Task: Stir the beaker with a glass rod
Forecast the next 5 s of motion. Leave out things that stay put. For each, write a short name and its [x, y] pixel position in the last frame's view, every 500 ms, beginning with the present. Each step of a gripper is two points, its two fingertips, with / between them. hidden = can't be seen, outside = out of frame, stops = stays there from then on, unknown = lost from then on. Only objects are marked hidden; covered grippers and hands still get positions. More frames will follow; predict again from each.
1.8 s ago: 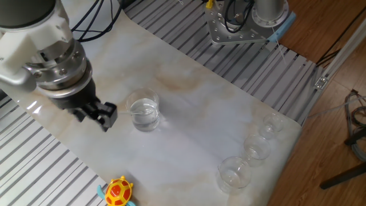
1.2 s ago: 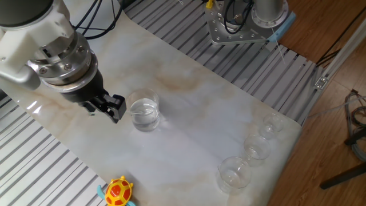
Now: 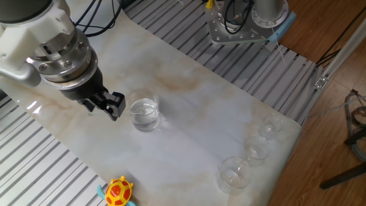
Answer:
gripper: [114, 115]/[92, 106] [111, 120]/[88, 111] [109, 119]/[86, 111] [107, 121]/[85, 114] [106, 121]/[86, 114] [105, 120]/[87, 114] [105, 120]/[89, 114] [105, 119]/[90, 114] stops

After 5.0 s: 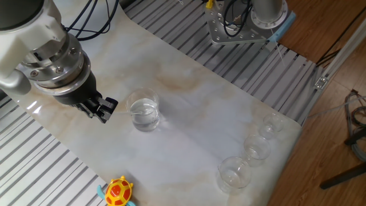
gripper: [105, 117]/[92, 112] [105, 118]/[91, 113] [107, 119]/[94, 114] [108, 118]/[95, 113] [108, 119]/[96, 114] [110, 121]/[98, 116] [111, 120]/[100, 115] stops

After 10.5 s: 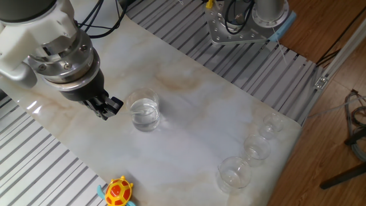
glass rod: [121, 112] [118, 111] [116, 111] [113, 110] [111, 108] [111, 107] [113, 107] [113, 107] stops
gripper: [104, 113]/[103, 112] [101, 111]/[100, 111] [96, 108]/[96, 108] [90, 107]/[89, 106] [82, 103]/[82, 103] [84, 100]/[84, 100] [86, 100]/[86, 100] [87, 104]/[86, 104] [85, 102]/[85, 102] [89, 102]/[88, 102] [88, 104]/[87, 104]

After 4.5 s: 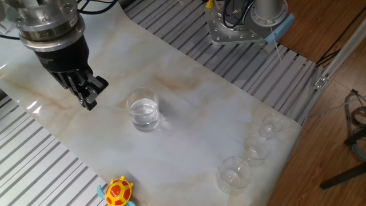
gripper: [89, 102]/[88, 102] [87, 104]/[87, 104] [86, 102]/[86, 102] [86, 100]/[85, 100] [88, 98]/[88, 98] [90, 97]/[89, 97] [89, 99]/[89, 98] [90, 101]/[90, 101] [93, 103]/[93, 103] [90, 100]/[90, 100] [90, 94]/[90, 94]

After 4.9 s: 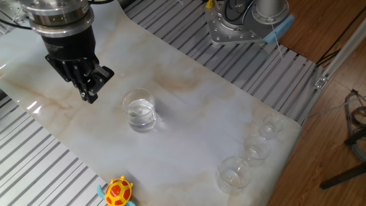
gripper: [90, 96]/[89, 96] [91, 92]/[91, 92] [91, 98]/[91, 98] [85, 97]/[84, 97] [90, 94]/[89, 94] [94, 97]/[93, 97] [92, 97]/[92, 97] [97, 94]/[97, 94] [95, 96]/[94, 96] [95, 92]/[95, 92] [99, 96]/[98, 96]

